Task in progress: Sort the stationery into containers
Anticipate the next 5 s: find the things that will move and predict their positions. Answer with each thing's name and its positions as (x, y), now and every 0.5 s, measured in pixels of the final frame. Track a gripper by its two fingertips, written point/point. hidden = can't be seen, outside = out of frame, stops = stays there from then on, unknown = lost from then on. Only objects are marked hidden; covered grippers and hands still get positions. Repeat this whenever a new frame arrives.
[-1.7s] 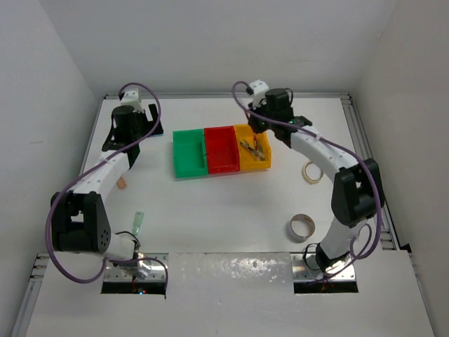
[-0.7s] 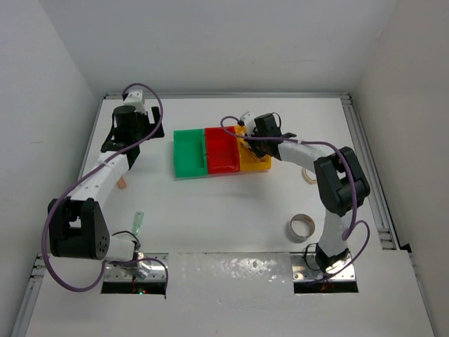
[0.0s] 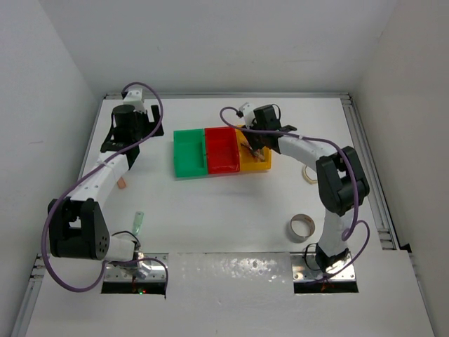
green bin: (190, 153) (187, 157) (183, 162) (178, 164) (177, 161) (185, 157) (192, 155) (190, 152) (192, 150) (195, 150) (196, 150)
red bin: (222, 150) (218, 152) (215, 155) (210, 157) (209, 154) (217, 150) (222, 147) (222, 145) (224, 145) (227, 145) (227, 145)
yellow bin with pens: (253, 147) (250, 148) (246, 149) (240, 151) (240, 148) (247, 144) (252, 140) (252, 140) (254, 140) (257, 141) (257, 141)
robot's left gripper: (137, 123)/(160, 122) (137, 124)/(161, 123) (136, 123)/(160, 122) (136, 124)/(160, 123) (134, 121)/(158, 120) (133, 122)/(157, 122) (135, 128)/(159, 128) (134, 130)/(158, 130) (134, 130)/(158, 131) (135, 133)/(159, 134) (135, 135)/(159, 135)
robot's right gripper: (251, 143)/(257, 139) (259, 123)/(270, 121) (262, 140)/(267, 139) (250, 141)/(251, 141) (255, 137)/(256, 137) (267, 131)/(268, 131) (263, 130)/(264, 129) (262, 130)/(266, 129) (293, 130)/(294, 130) (304, 154)/(309, 155) (305, 171)/(306, 171)

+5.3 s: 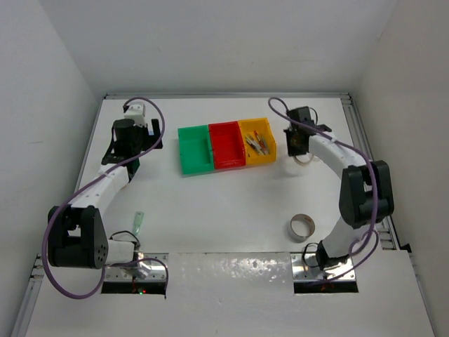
thin beige tape ring: (303, 154) (230, 130) (227, 141) (226, 147) stops
small clear tape roll: (316, 155) hidden hidden hidden (316, 155) (316, 155) (317, 155) (308, 147) (238, 136) (224, 143) (224, 146)
robot's right gripper: (293, 154)/(294, 154) (221, 130)/(221, 130) (219, 143)/(219, 142) (218, 146)/(223, 142) (301, 129)/(311, 132) (321, 154)/(326, 157) (320, 158)/(322, 159) (312, 146)/(312, 146) (233, 119)/(234, 119) (229, 143)/(230, 142) (228, 142)/(231, 140)

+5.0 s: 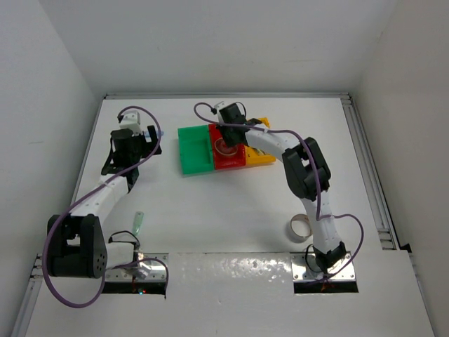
wide tape roll: (301, 227) (301, 227) (301, 227) (302, 226) (296, 207) (273, 168) (253, 155) (233, 142) (226, 140) stops
robot's left gripper: (133, 142)/(156, 140) (134, 142)/(157, 140) (142, 140)/(165, 139) (151, 147)/(174, 149) (149, 152)/(172, 152) (142, 159)/(166, 157) (125, 164)/(149, 158) (122, 163)/(146, 157) (120, 161)/(145, 155) (120, 159)/(145, 154) (124, 159)/(148, 154)
robot's right gripper: (228, 142)/(231, 140) (228, 135)/(234, 132) (290, 193)/(304, 198) (315, 222)/(322, 229) (311, 230)/(312, 230) (260, 143)/(262, 143) (235, 132)/(236, 132) (238, 142)/(239, 142) (235, 141)/(239, 141) (229, 140)/(239, 140) (228, 129)/(235, 130)

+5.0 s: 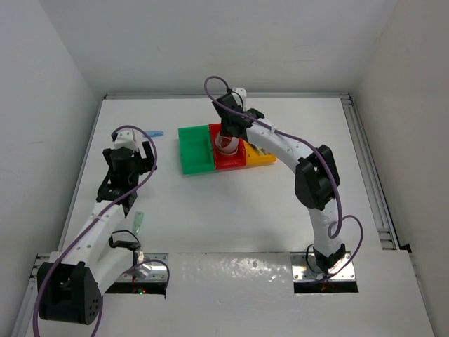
robot's left gripper: (124, 159)/(148, 154) (124, 159)/(149, 154) (124, 159)/(149, 154) (124, 158)/(149, 154) (138, 144)/(160, 144) (101, 172)/(124, 167) (103, 195)/(127, 189) (113, 187)/(124, 185) (117, 184)/(119, 184) (106, 183)/(123, 175) (111, 176)/(118, 172)
robot's right gripper: (228, 129)/(235, 130) (232, 139)/(238, 139) (235, 140)/(236, 140) (229, 141)/(236, 140) (229, 119)/(234, 118) (238, 139)/(247, 138) (234, 152)/(243, 150) (236, 154)/(247, 151) (248, 157)/(259, 154) (249, 159)/(260, 156) (249, 162)/(260, 158)

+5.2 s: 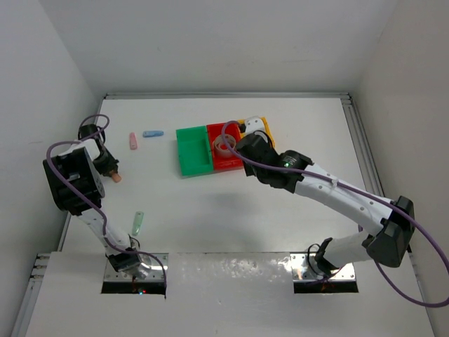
orange mini highlighter: (114, 174) (138, 137) (188, 150) (192, 153) (194, 156) (196, 159) stops
green mini highlighter: (138, 223) (138, 223) (138, 223) (138, 223) (138, 223) (138, 223) (135, 220) hidden hidden hidden (201, 152)
robot's left gripper: (113, 174)/(115, 173) (135, 141)/(139, 139) (190, 148)/(194, 148) (186, 147)/(203, 148) (133, 152)/(151, 167) (128, 208)/(143, 227) (134, 220)/(137, 222) (138, 175)/(142, 177) (193, 134)/(197, 135) (194, 147)/(198, 146) (194, 143)/(204, 141)
robot's right gripper: (250, 161)/(261, 158) (255, 158)/(267, 155) (266, 167)/(277, 165) (273, 168)/(284, 166) (267, 174)/(278, 171) (270, 185)/(281, 182) (275, 184)/(286, 182) (272, 177)/(283, 175) (270, 174)/(279, 173) (274, 175)/(283, 175) (273, 172)/(282, 171)

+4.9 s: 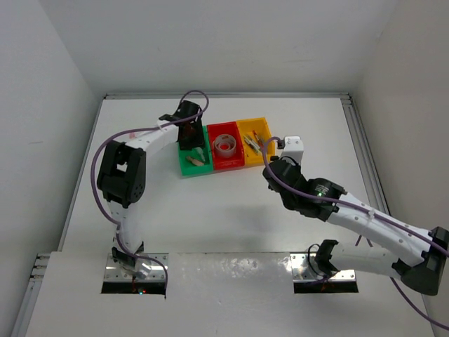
pink mini highlighter: (133, 141) (133, 141) (133, 141) (136, 140) (132, 140) (192, 139) (192, 152) (189, 154) stops
blue mini highlighter: hidden hidden (153, 133) (153, 133) (153, 133) hidden hidden (153, 133) (153, 133) (154, 139) (154, 143)
robot's left gripper: (193, 149)/(202, 147) (163, 106)/(182, 101) (128, 139)/(149, 135) (133, 142)/(140, 140) (130, 138)/(134, 137) (189, 141)/(194, 140) (184, 150)/(199, 149) (139, 105)/(155, 98) (140, 128)/(155, 124) (135, 145)/(144, 143) (131, 127)/(147, 128)
robot's right gripper: (274, 172)/(283, 171) (267, 172)/(276, 171) (261, 173)/(270, 170) (261, 171)/(270, 168) (266, 166)/(276, 165) (272, 170)/(282, 169) (276, 171)/(286, 171) (271, 173)/(281, 172) (269, 172)/(279, 170) (271, 171)/(281, 170) (273, 174)/(283, 173)

